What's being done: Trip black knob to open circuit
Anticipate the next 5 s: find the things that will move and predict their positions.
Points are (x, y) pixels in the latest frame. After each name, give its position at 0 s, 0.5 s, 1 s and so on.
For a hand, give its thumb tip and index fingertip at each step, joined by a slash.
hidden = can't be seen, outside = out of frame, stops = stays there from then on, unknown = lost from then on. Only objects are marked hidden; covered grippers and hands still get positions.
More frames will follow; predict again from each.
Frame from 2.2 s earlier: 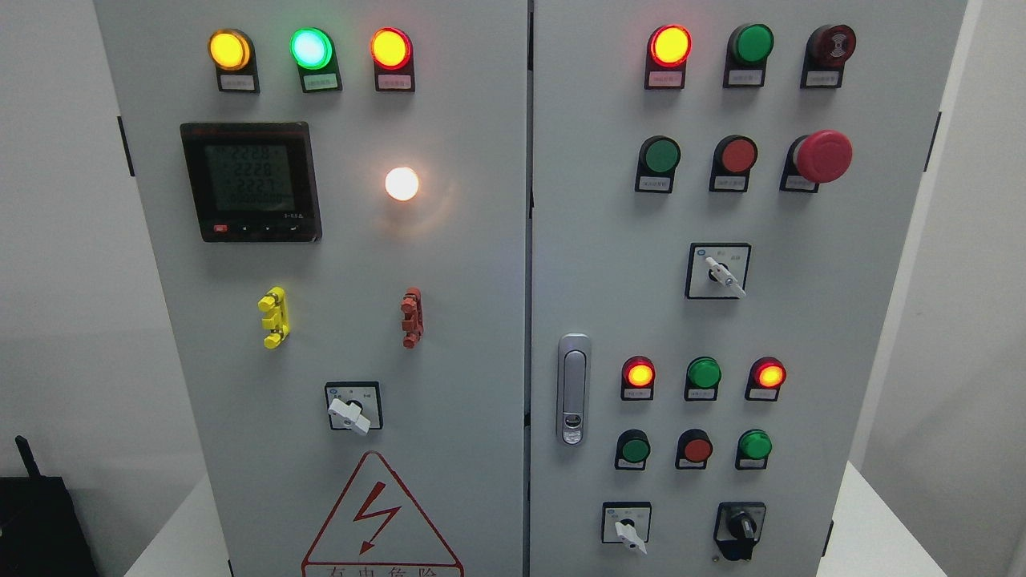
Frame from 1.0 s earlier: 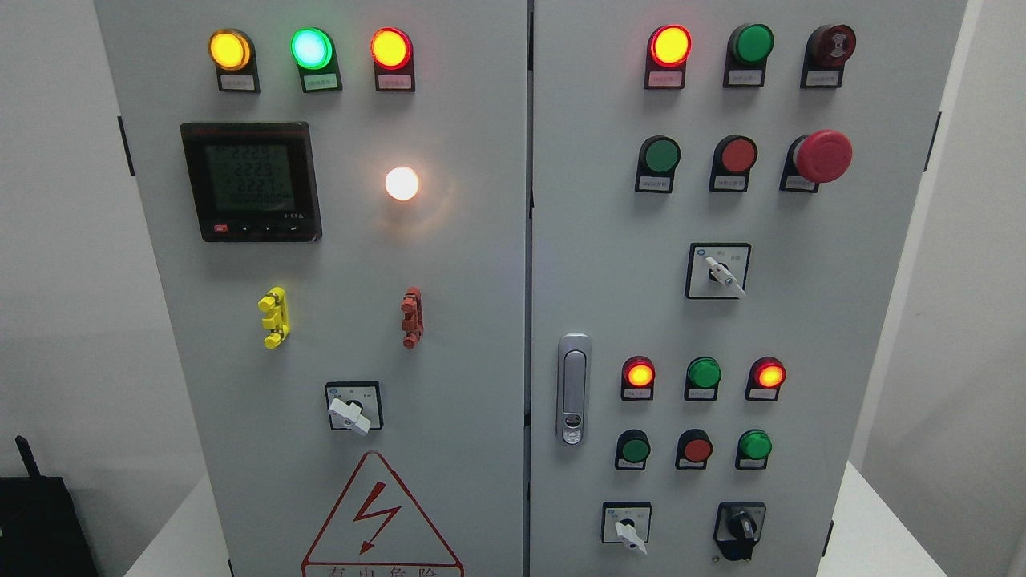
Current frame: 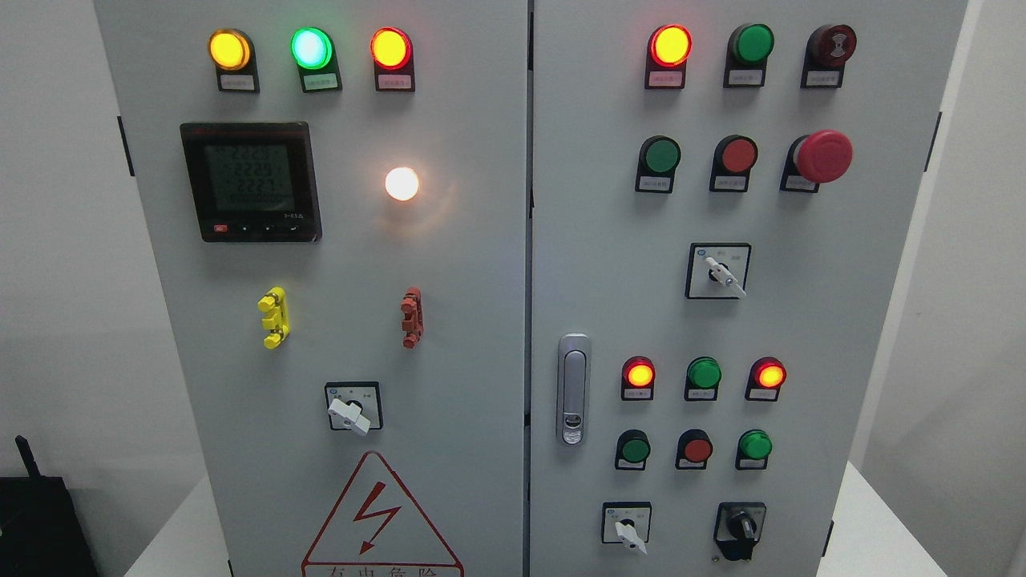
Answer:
robot hand: outside outside outside outside outside outside (787, 575)/(786, 567) (783, 575)/(780, 558) (776, 575)/(773, 554) (766, 575)/(762, 552) (760, 575)/(756, 551)

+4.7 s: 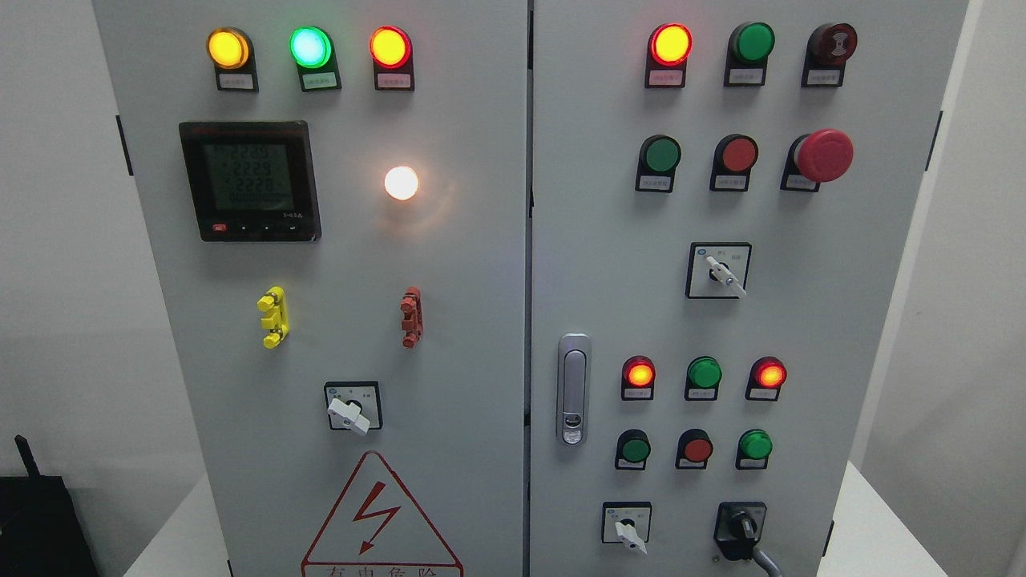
robot hand: (761, 575)/(757, 551) (760, 575)/(755, 551) (758, 575)/(753, 551) (758, 575)/(753, 551) (753, 575)/(749, 552) stops

